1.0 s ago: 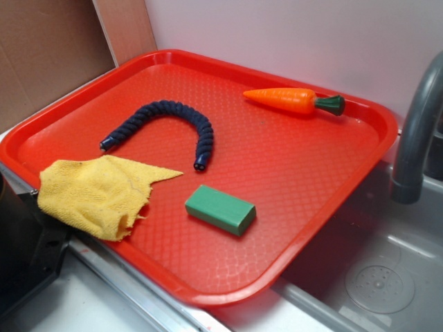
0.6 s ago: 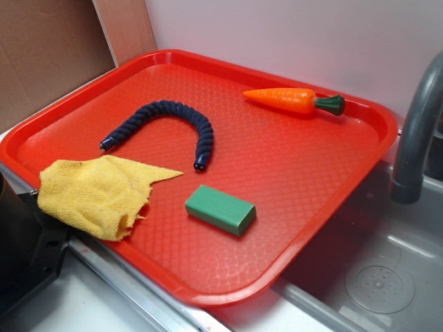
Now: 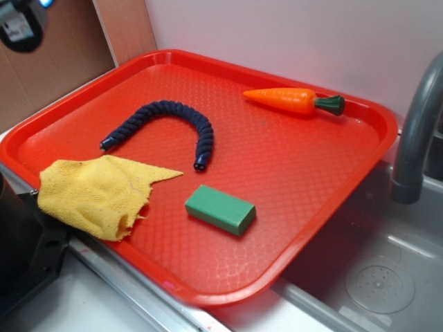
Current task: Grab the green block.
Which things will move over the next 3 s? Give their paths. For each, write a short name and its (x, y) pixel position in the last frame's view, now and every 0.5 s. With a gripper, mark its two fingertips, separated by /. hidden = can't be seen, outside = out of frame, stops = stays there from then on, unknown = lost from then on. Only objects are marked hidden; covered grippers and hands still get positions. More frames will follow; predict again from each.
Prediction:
green block: (220, 210) (220, 210) (220, 210) (220, 210) (221, 210) (231, 205) (196, 120)
robot's right gripper: (60, 25)/(51, 57) (143, 71)/(109, 113) (190, 124)/(159, 172) (220, 172)/(190, 219) (224, 202)/(197, 240) (229, 199)/(208, 231) (179, 121)/(175, 146)

